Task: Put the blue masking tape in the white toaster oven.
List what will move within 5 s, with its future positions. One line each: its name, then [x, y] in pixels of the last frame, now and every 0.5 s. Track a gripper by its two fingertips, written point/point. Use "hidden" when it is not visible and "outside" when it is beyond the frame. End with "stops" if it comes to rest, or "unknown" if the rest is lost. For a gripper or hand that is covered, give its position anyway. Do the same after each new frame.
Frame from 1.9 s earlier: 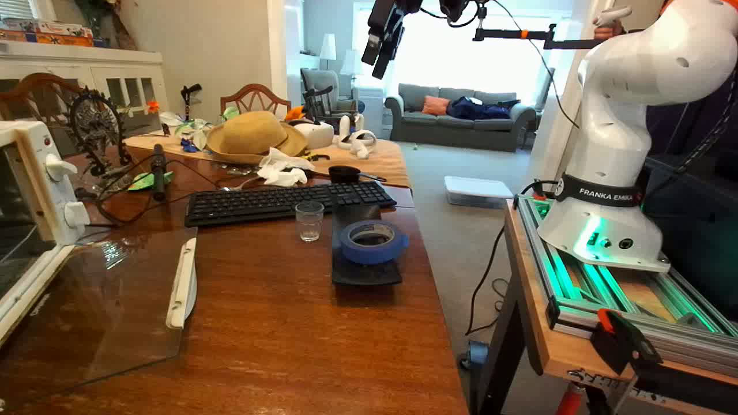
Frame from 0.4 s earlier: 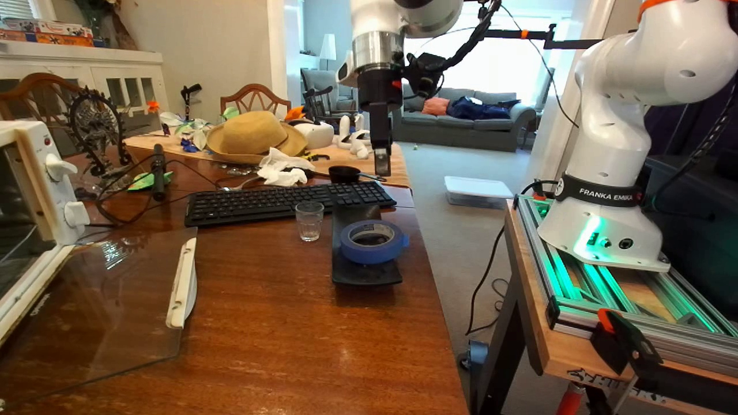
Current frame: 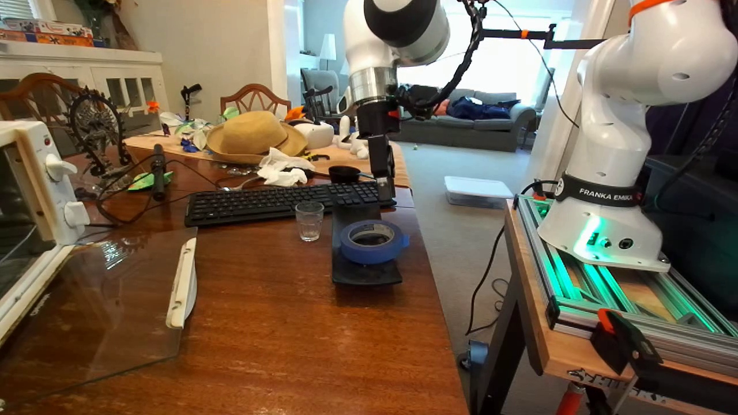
blue masking tape roll: [372, 241] [372, 241] [372, 241] [368, 238] [364, 232] [364, 156] [289, 84] [253, 98] [185, 128] [111, 159] [57, 185]
gripper: [390, 199]/[387, 201] [381, 210]/[375, 214] [375, 224]/[369, 229] [376, 233]/[371, 236] [370, 231]/[368, 232] [368, 154]/[368, 155] [298, 90]/[295, 90] [280, 100]/[277, 99] [234, 127]/[228, 127] [142, 164]/[132, 165] [108, 181]/[98, 182]

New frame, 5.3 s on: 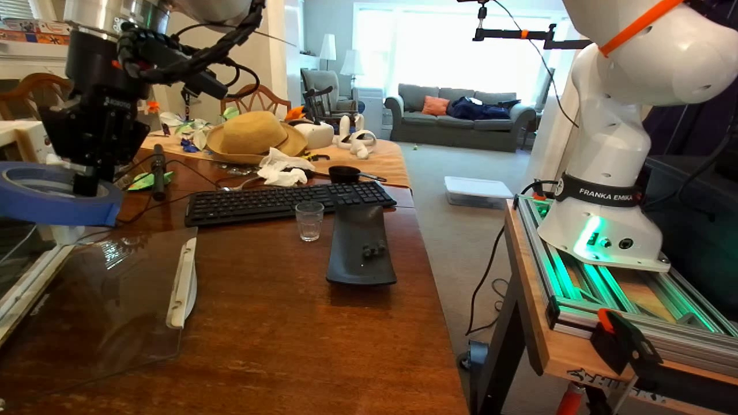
blue masking tape roll: [51, 194] [33, 210] [16, 227] [2, 240] [1, 241] [1, 245] [2, 250] [2, 254] [1, 256] hidden hidden
white toaster oven: [67, 261] [67, 261] [67, 261] [67, 261] [66, 261] [65, 261] [64, 261] [63, 261] [58, 266] [49, 274] [48, 274]
gripper: [101, 193]/[89, 195] [61, 227]/[47, 231] [30, 218]/[15, 224] [11, 217]/outside outside outside outside outside outside outside outside

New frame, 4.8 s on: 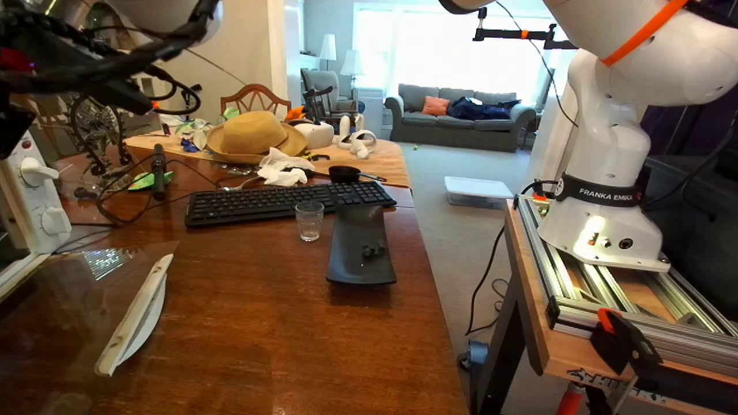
gripper: outside [17, 201]/outside [105, 242]/[104, 243] [75, 267]/[75, 268] [81, 259]/[81, 259] [54, 279]/[53, 279] [29, 291]/[29, 291] [39, 278]/[38, 278] [3, 299]/[3, 299] outside outside

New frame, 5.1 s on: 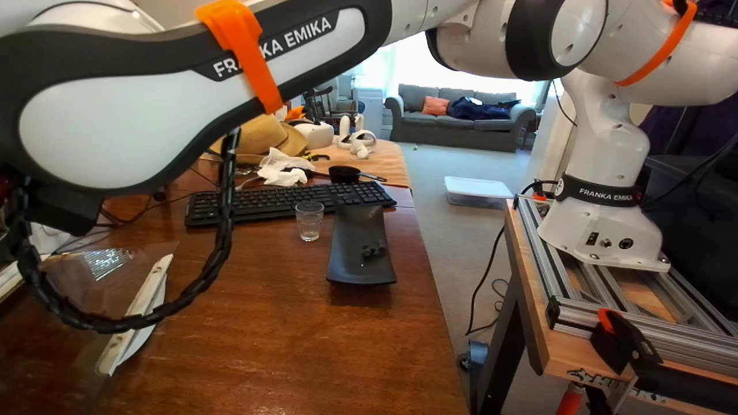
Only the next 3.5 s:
gripper: outside outside outside outside outside outside [8, 321]/[7, 322] [86, 266]/[84, 268]

